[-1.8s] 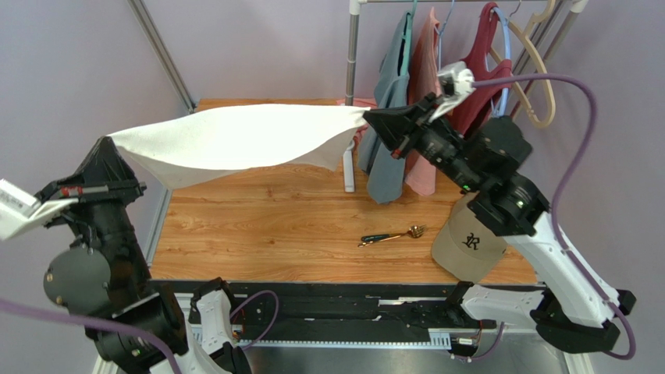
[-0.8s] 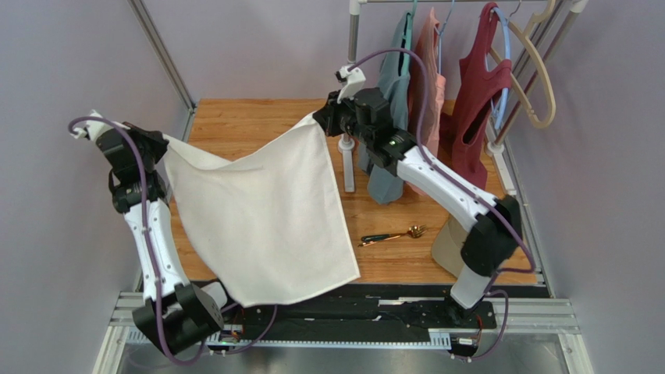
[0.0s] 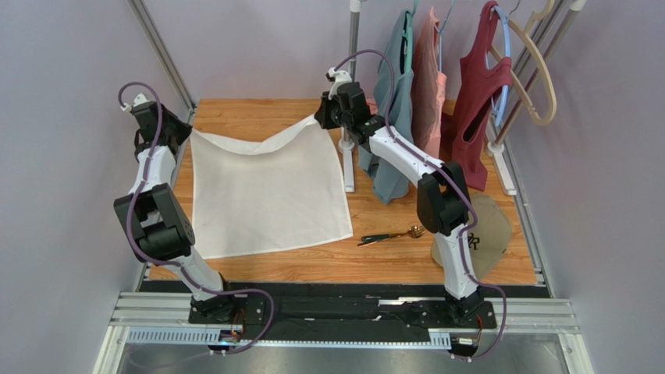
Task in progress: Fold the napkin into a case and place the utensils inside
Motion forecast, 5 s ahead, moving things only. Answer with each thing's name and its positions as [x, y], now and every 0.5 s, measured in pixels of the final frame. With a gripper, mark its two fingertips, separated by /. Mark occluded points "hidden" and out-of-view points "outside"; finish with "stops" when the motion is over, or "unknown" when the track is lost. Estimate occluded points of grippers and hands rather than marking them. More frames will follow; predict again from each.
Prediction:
white cloth napkin: [269, 195] [271, 204] [271, 213] [272, 214] [272, 214] [272, 214] [269, 213] [265, 208] stops
robot's left gripper: [189, 127]/[189, 127] [196, 165]/[196, 165] [199, 217]/[199, 217] [189, 229]/[189, 229] [194, 235]/[194, 235] [194, 235]/[194, 235] [195, 231]/[195, 231] [193, 207]/[193, 207] [185, 223]/[185, 223] [178, 196]/[178, 196] [179, 240]/[179, 240]
robot's right gripper: [319, 116]/[319, 116] [332, 147]/[332, 147] [346, 202]/[346, 202] [355, 220]/[355, 220] [351, 224]/[351, 224] [352, 232]/[352, 232] [349, 227]/[349, 227] [339, 206]/[339, 206] stops

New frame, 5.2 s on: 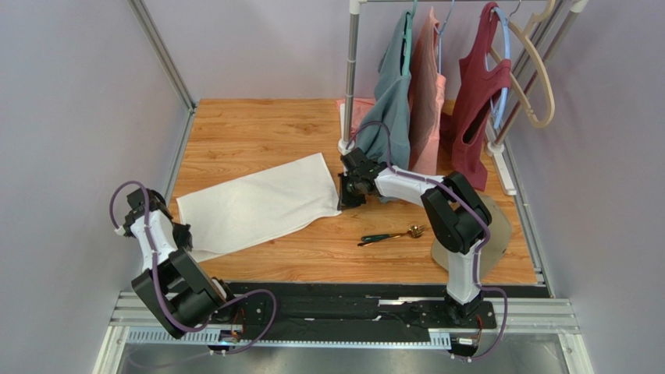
robot's left gripper: [189, 249]/[189, 249] [185, 254]/[185, 254] [187, 262]/[187, 262] [166, 256]/[173, 232] [204, 210]/[210, 203] [213, 209]/[218, 204] [205, 191]/[218, 181] [190, 211]/[202, 201] [183, 207]/[194, 199] [187, 207]/[190, 206] [188, 206]/[188, 206]
robot's right gripper: [340, 209]/[340, 209] [340, 209]/[340, 209] [339, 210]/[339, 210] [332, 212]/[342, 212] [333, 205]/[346, 203] [336, 208]/[338, 208] [336, 191]/[347, 190] [310, 168]/[324, 165] [316, 169]/[330, 166] [320, 166]/[334, 163] [315, 160]/[319, 159]

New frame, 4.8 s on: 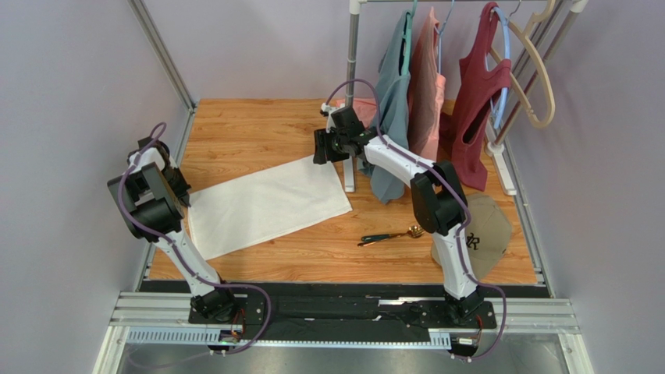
white cloth napkin: [267, 207] [265, 206] [262, 203] [262, 204] [262, 205] [262, 205] [265, 203] [273, 200] [276, 194] [279, 189] [281, 188]
robot's left gripper: [188, 206]/[188, 206] [185, 206]/[185, 206] [179, 205]/[180, 204] [193, 174]/[210, 166] [245, 183]/[259, 178] [254, 188]/[267, 184] [254, 187]/[268, 183] [270, 197]/[279, 192] [301, 180]/[310, 175] [250, 180]/[259, 174] [290, 197]/[298, 192]
robot's right gripper: [316, 161]/[328, 159] [320, 160]/[324, 160] [324, 155]/[329, 154] [319, 155]/[337, 152] [319, 174]/[335, 169] [317, 185]/[334, 178] [324, 182]/[324, 182] [337, 166]/[337, 166] [340, 146]/[340, 146] [320, 140]/[320, 140] [317, 145]/[317, 145]

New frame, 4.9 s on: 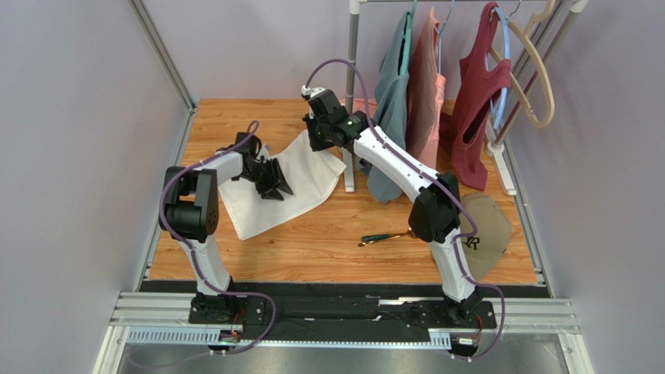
white cloth napkin: [282, 188] [278, 192] [274, 195] [270, 196] [268, 199] [266, 201] [265, 201] [263, 202] [262, 202] [270, 194] [282, 181]
robot's left gripper: [284, 198]/[292, 193] [266, 185]/[275, 180] [244, 206]/[250, 201] [243, 207]/[250, 202] [243, 207]/[250, 202] [233, 204]/[238, 200] [234, 207]/[237, 203] [219, 206]/[225, 200] [209, 186]/[216, 180] [228, 190]/[236, 184] [250, 173]/[269, 163]
robot's right gripper: [315, 144]/[315, 144] [315, 146]/[315, 146] [278, 158]/[278, 158] [258, 177]/[258, 177] [241, 186]/[241, 186] [243, 195]/[243, 195] [242, 196]/[242, 196] [234, 192]/[250, 193] [262, 201]/[265, 201] [288, 209]/[289, 209] [308, 159]/[317, 156]

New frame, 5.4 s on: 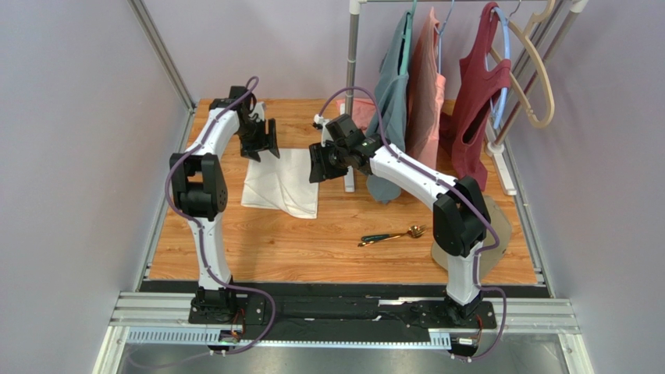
robot's left gripper: [262, 160]/[280, 156] [268, 175]/[282, 175] [269, 176]/[274, 176] [254, 200]/[255, 200] [224, 204]/[245, 188] [238, 208]/[257, 195] [234, 211]/[252, 199] [231, 213]/[250, 199] [236, 218]/[255, 203] [242, 221]/[257, 209] [255, 219]/[258, 216]
robot's right gripper: [312, 180]/[323, 177] [316, 189]/[327, 186] [316, 189]/[327, 186] [309, 191]/[320, 189] [311, 205]/[328, 209] [311, 212]/[322, 218] [311, 209]/[321, 216] [314, 211]/[319, 216] [316, 212]/[316, 212] [325, 212]/[325, 212] [324, 211]/[324, 211]

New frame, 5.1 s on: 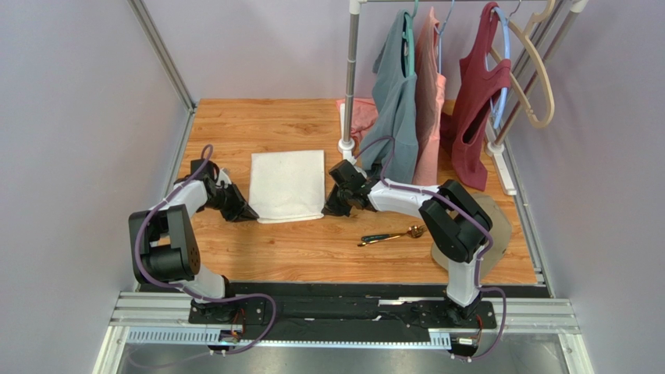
white cloth napkin: [288, 186] [286, 181] [286, 167] [287, 163] [286, 173] [286, 178] [286, 180] [286, 182] stops
robot's left gripper: [256, 217]/[257, 217] [250, 180]/[250, 180] [253, 130]/[253, 130] [252, 103]/[252, 103] [257, 166]/[257, 166] [249, 191]/[249, 191] [252, 206]/[252, 206] [252, 209]/[252, 209] [253, 211]/[253, 211] [256, 217]/[256, 217] [253, 211]/[253, 211]
robot's right gripper: [324, 211]/[324, 211] [321, 186]/[321, 186] [306, 123]/[306, 123] [306, 116]/[306, 116] [315, 160]/[315, 160] [314, 184]/[314, 184] [320, 193]/[320, 193] [321, 193]/[321, 193] [323, 194]/[323, 194] [325, 197]/[325, 197] [325, 190]/[325, 190]

